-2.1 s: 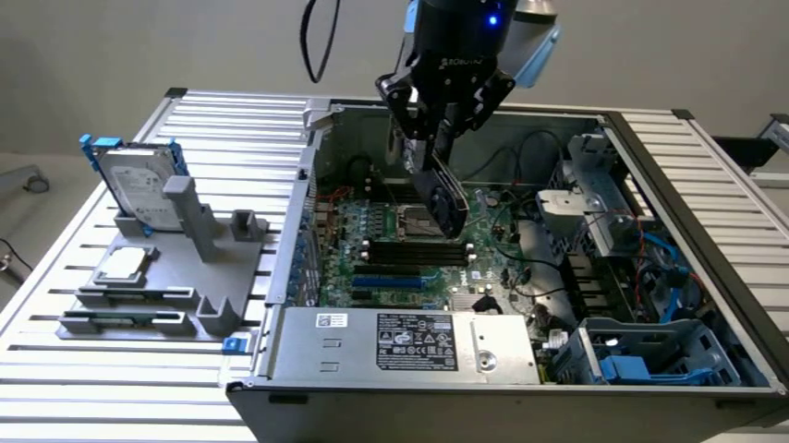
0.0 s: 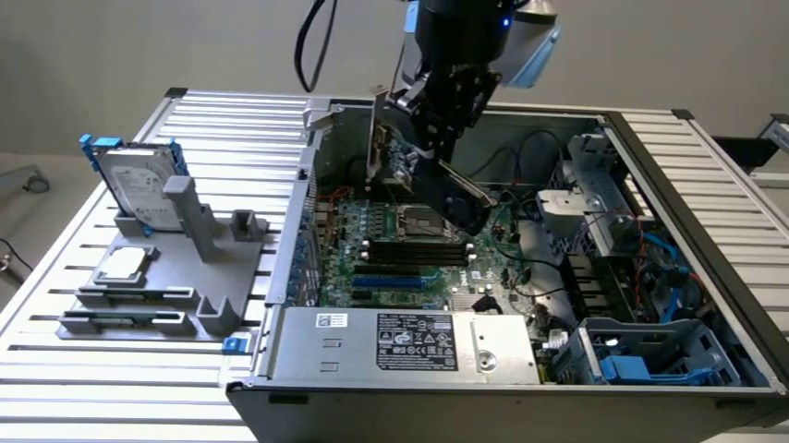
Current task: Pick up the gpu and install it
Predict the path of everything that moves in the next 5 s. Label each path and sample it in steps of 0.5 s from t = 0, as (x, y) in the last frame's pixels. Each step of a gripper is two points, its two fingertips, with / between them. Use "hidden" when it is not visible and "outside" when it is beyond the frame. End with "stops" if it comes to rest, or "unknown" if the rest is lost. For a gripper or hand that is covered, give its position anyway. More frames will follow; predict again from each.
graphics card with black cooler: (429, 180) (429, 182) (428, 184) (428, 186) (427, 189) (426, 194) (425, 199) (425, 203) (425, 207) stops
gripper: (436, 164)/(427, 170) (436, 168)/(428, 174) (436, 171)/(429, 178) (436, 172)/(430, 180) (435, 173)/(430, 181) (433, 179)/(429, 187) (432, 184)/(429, 193) (431, 190)/(429, 199) (430, 195)/(429, 204) stops

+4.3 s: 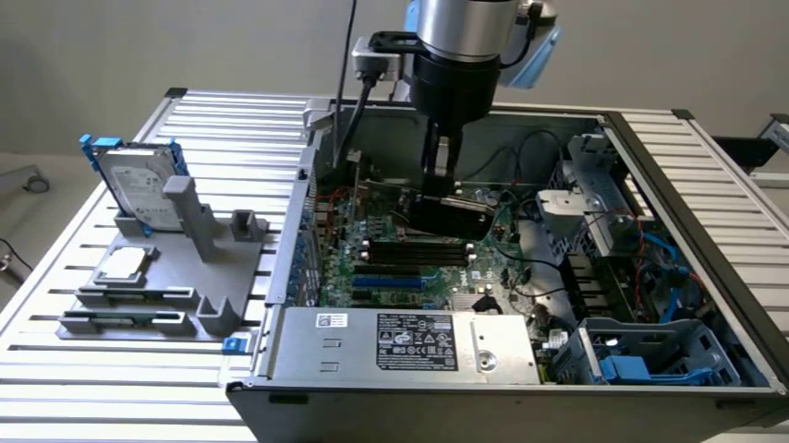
graphics card with black cooler: (425, 209) (424, 212) (424, 215) (423, 218) (417, 222) (412, 225) (407, 229) (403, 231) (400, 233) stops
gripper: (429, 197)/(429, 207) (428, 200)/(428, 209) (428, 202)/(428, 212) (427, 205)/(428, 215) (426, 209)/(427, 219) (416, 212)/(417, 222) (413, 215)/(413, 225) (410, 216)/(411, 227) (406, 217)/(407, 228) stops

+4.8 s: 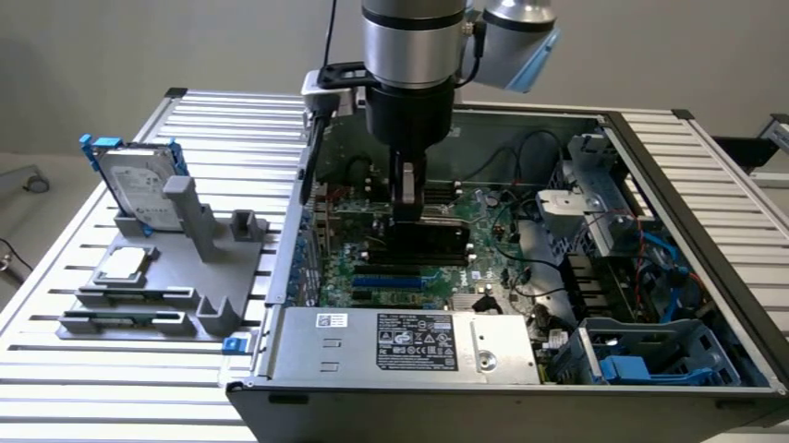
graphics card with black cooler: (398, 235) (397, 238) (397, 240) (397, 241) (396, 243) (396, 245) (395, 247) (394, 249) stops
gripper: (404, 218)/(404, 229) (403, 221)/(404, 232) (403, 225)/(403, 236) (403, 226)/(403, 237) (402, 229)/(402, 239) (401, 231)/(401, 241) (401, 231)/(401, 242) (400, 233)/(400, 244) (399, 236)/(400, 246) stops

